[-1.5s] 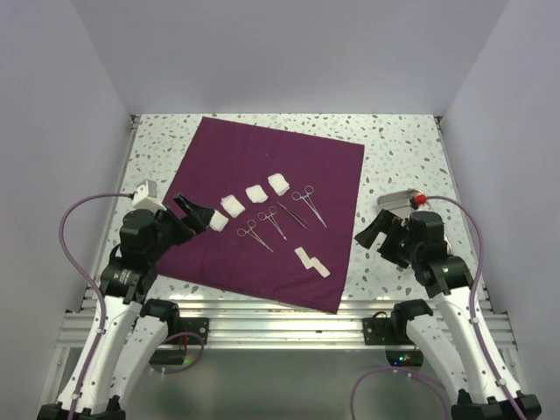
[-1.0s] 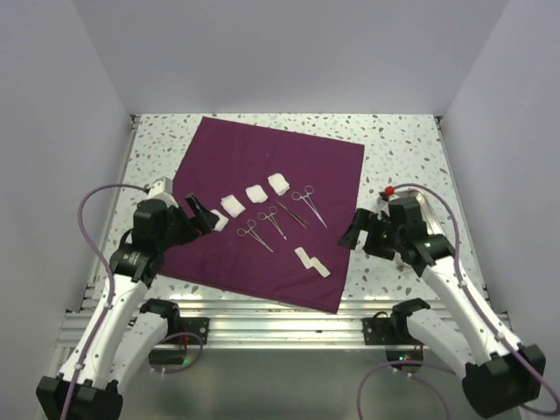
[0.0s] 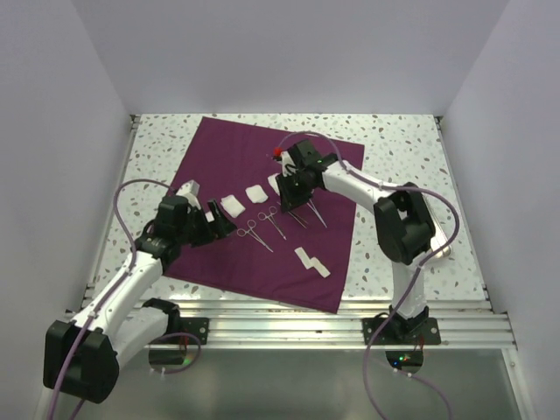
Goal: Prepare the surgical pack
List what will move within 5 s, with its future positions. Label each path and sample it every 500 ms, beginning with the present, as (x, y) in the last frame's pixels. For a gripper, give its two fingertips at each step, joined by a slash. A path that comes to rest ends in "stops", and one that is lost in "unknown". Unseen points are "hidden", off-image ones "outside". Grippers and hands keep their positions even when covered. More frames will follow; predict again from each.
robot's left gripper: (214, 234)/(235, 227) (219, 233)/(238, 227) (234, 231)/(249, 225) (255, 247)/(269, 238) (256, 248)/(265, 241) (259, 248)/(263, 245) (256, 248)/(261, 245) (250, 245)/(256, 241) (264, 235)/(274, 232) (277, 235)/(286, 231) (279, 235)/(282, 234)
robot's right gripper: (283, 210)/(288, 209) (285, 209)/(292, 206) (297, 212)/(306, 209) (312, 222)/(322, 219) (314, 218)/(324, 215) (314, 216)/(323, 213) (313, 220)/(322, 217) (312, 218)/(322, 215) (315, 217)/(324, 214) (332, 207)/(342, 205) (331, 206)/(341, 205)

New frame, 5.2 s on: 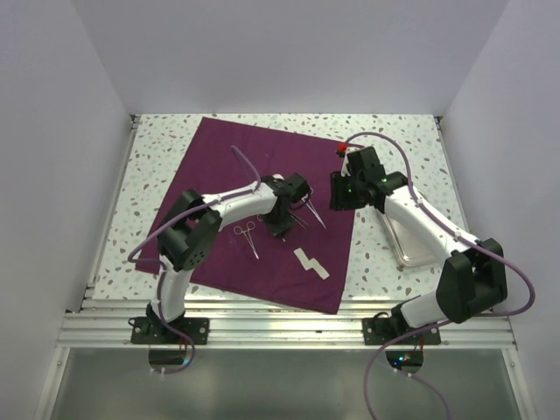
small steel hemostat forceps: (272, 221) (271, 224) (272, 225) (275, 226) (277, 227) (280, 227) (329, 208) (385, 193) (390, 209) (382, 216) (379, 219)
rectangular steel tray: (411, 228) (411, 228) (411, 228) (411, 228) (411, 228) (411, 228) (411, 228) (411, 228) (410, 227) (404, 225) (397, 222)
robot's left gripper: (280, 235)/(281, 234) (275, 237)/(275, 237) (278, 238)/(278, 238) (278, 239)/(278, 239) (280, 241)/(280, 241) (282, 241)/(282, 241) (262, 226)/(283, 224) (263, 241)/(282, 243) (265, 241)/(283, 243) (261, 239)/(279, 240) (260, 240)/(279, 241)
robot's right gripper: (331, 206)/(341, 205) (320, 212)/(331, 211) (295, 222)/(306, 222) (278, 225)/(288, 227) (274, 231)/(283, 232) (274, 230)/(274, 230) (319, 204)/(319, 204) (390, 199)/(390, 199) (391, 215)/(391, 215) (371, 213)/(371, 213) (375, 217)/(378, 217)

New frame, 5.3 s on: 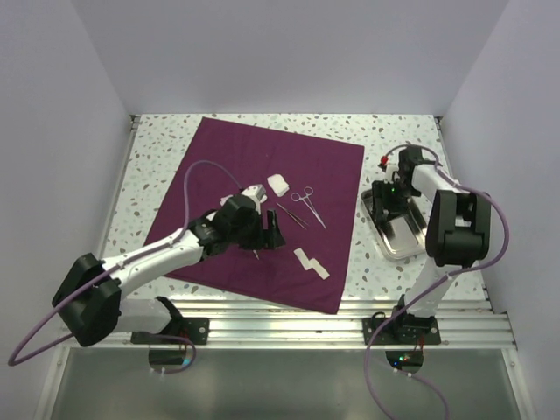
thin steel tweezers: (293, 215) (293, 215) (293, 215) (293, 215) (291, 217) (283, 224) (287, 229) (310, 224) (366, 202) (383, 211) (381, 221)
robot's left gripper: (263, 242)/(284, 242) (283, 220)/(301, 216) (285, 219)/(299, 213) (286, 219)/(298, 214) (290, 218)/(291, 217) (280, 223)/(280, 223) (291, 227)/(291, 227) (293, 227)/(293, 227) (275, 216)/(292, 217) (286, 216)/(300, 214) (297, 218)/(313, 214)
robot's right gripper: (373, 219)/(387, 219) (371, 197)/(402, 198) (363, 199)/(392, 203) (361, 194)/(390, 198) (359, 195)/(388, 199) (340, 201)/(366, 204) (287, 207)/(305, 209) (285, 214)/(287, 214) (367, 182)/(369, 182) (383, 205)/(385, 205) (383, 216)/(390, 215)

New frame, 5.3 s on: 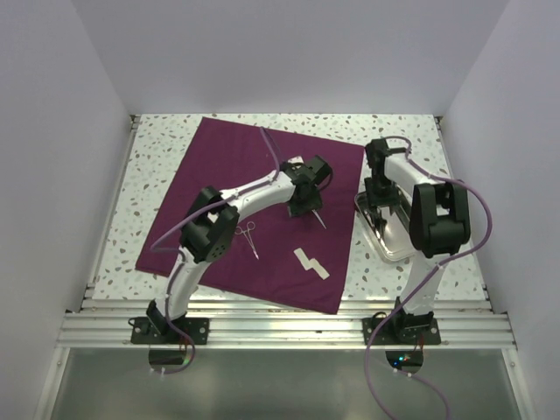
long steel surgical scissors: (309, 205) (311, 205) (311, 205) (311, 206) (307, 209) (305, 211) (304, 212) (302, 212) (301, 213) stops
robot's left gripper: (300, 214)/(314, 209) (313, 217)/(320, 214) (312, 219)/(320, 216) (313, 218)/(316, 217) (312, 218)/(312, 218) (301, 227)/(301, 227) (308, 217)/(315, 217) (302, 220)/(310, 220) (298, 223)/(306, 222) (301, 224)/(302, 224) (301, 228)/(301, 228)
robot's right gripper: (378, 215)/(390, 213) (382, 195)/(391, 195) (378, 196)/(386, 196) (378, 194)/(386, 194) (374, 194)/(383, 194) (347, 199)/(355, 201) (336, 204)/(346, 206) (351, 196)/(362, 199) (352, 195)/(363, 198) (341, 201)/(351, 203) (311, 209)/(320, 212)

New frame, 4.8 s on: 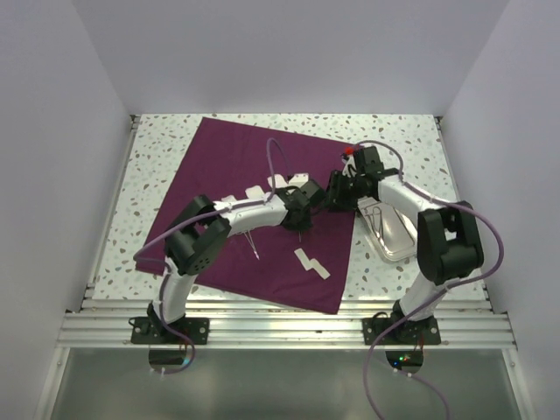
long steel surgical scissors: (299, 215) (300, 217) (301, 218) (305, 216) (334, 201) (373, 212) (383, 223) stops
robot's left gripper: (300, 227)/(301, 227) (301, 228)/(301, 228) (301, 228)/(301, 228) (291, 232)/(298, 232) (257, 223)/(267, 221) (246, 240)/(257, 238) (238, 243)/(252, 239) (244, 241)/(251, 239) (244, 243)/(252, 240) (248, 248)/(256, 245) (254, 245)/(254, 245)
robot's right gripper: (320, 207)/(329, 210) (303, 211)/(311, 214) (296, 214)/(301, 216) (299, 215)/(299, 215) (353, 191)/(353, 191) (386, 209)/(386, 209) (378, 218)/(389, 219) (357, 194)/(371, 193) (353, 197)/(367, 196) (352, 200)/(366, 199) (339, 206)/(352, 205)

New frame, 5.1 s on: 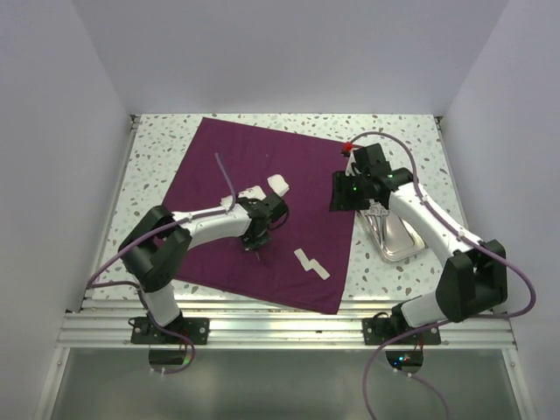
small steel hemostat forceps: (251, 241) (253, 243) (263, 242) stops
robot's left gripper: (254, 245)/(254, 245) (250, 250)/(250, 250) (251, 250)/(251, 250) (248, 250)/(257, 248) (262, 242)/(275, 239) (268, 251)/(277, 247) (270, 249)/(270, 249) stops
robot's right gripper: (330, 209)/(343, 208) (283, 225)/(293, 226) (259, 238)/(268, 240) (265, 236)/(275, 237) (302, 212)/(314, 212) (316, 210)/(327, 211) (316, 214)/(327, 215) (309, 217)/(320, 217) stops

